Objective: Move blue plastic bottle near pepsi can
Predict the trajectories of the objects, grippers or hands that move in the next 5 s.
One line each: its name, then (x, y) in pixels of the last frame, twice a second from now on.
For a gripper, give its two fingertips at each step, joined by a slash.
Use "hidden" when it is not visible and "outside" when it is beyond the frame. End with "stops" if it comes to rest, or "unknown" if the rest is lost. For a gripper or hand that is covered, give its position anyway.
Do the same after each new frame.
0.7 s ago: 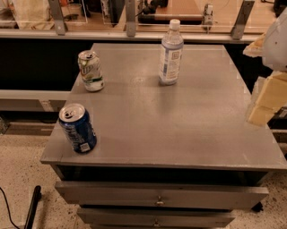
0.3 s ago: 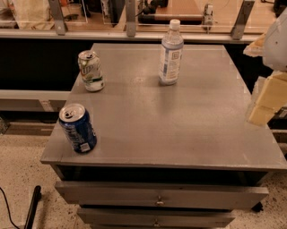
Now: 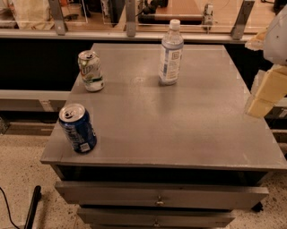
clear plastic bottle with blue and white label: (171, 55) (171, 55) (171, 55) (171, 55) (171, 55) (171, 55) (173, 55) (175, 55) (176, 55) (173, 56) (159, 54)
robot gripper with yellow fingers: (248, 118)/(246, 45) (237, 88)/(242, 22) (217, 72)/(228, 15) (193, 63)/(210, 16) (178, 60)/(196, 23) (172, 63)/(188, 31) (169, 62)/(183, 37) (168, 60)/(179, 40) (167, 59)/(177, 42) (163, 60)/(174, 42) (152, 58)/(162, 40)

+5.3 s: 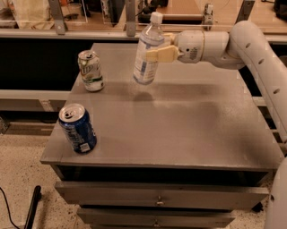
clear plastic bottle with blue and white label: (148, 51) (135, 54) (133, 57) (123, 72) (113, 88) (109, 95) (106, 97) (103, 98) (97, 101) stops
robot gripper with yellow fingers: (143, 56)/(153, 38) (130, 61)/(137, 40) (128, 64)/(135, 42) (119, 81)/(123, 56) (110, 98)/(111, 70) (105, 105)/(106, 76) (102, 107)/(103, 78) (104, 110)/(100, 77) (113, 120)/(96, 72) (125, 118)/(104, 66) (152, 107)/(134, 52)

